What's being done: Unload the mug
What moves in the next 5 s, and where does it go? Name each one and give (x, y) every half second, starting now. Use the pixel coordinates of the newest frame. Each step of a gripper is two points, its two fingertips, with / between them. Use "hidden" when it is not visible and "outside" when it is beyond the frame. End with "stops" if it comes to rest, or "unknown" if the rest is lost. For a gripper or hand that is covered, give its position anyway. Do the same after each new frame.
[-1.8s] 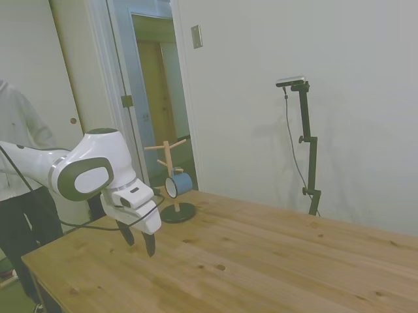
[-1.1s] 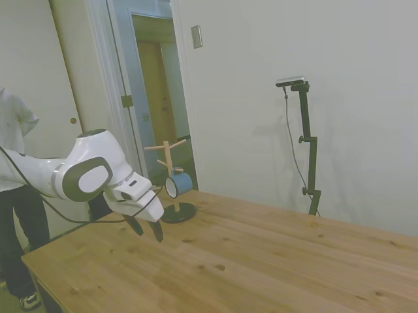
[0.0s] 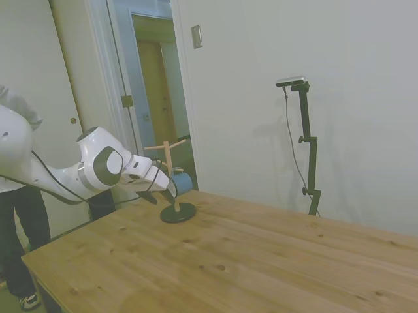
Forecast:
gripper: (173, 202)/(157, 201) (182, 193)/(167, 195) (188, 191)/(174, 192) (190, 187)/(176, 189) (191, 184)/(177, 186) (194, 184)/(180, 185) (191, 184)/(182, 185) (188, 184)/(184, 185) (186, 185)/(186, 185) (185, 183)/(185, 183) (183, 180)/(183, 180)

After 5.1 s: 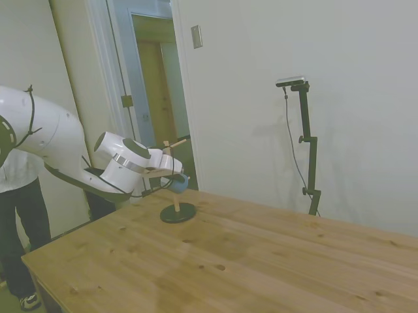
blue mug: (174, 182) (172, 181) (175, 181) (176, 182) (181, 184) (194, 195) (206, 208) (206, 216) (207, 229) (210, 246) (212, 253)
gripper: (183, 180)/(182, 180) (180, 178)/(180, 178) (183, 178)/(183, 178) (184, 179)/(184, 179) (188, 182)/(188, 182) (198, 189)/(198, 189) (212, 217)/(212, 217) (222, 215)/(222, 215) (221, 234)/(221, 234) (224, 253)/(224, 253) (224, 258)/(224, 258)

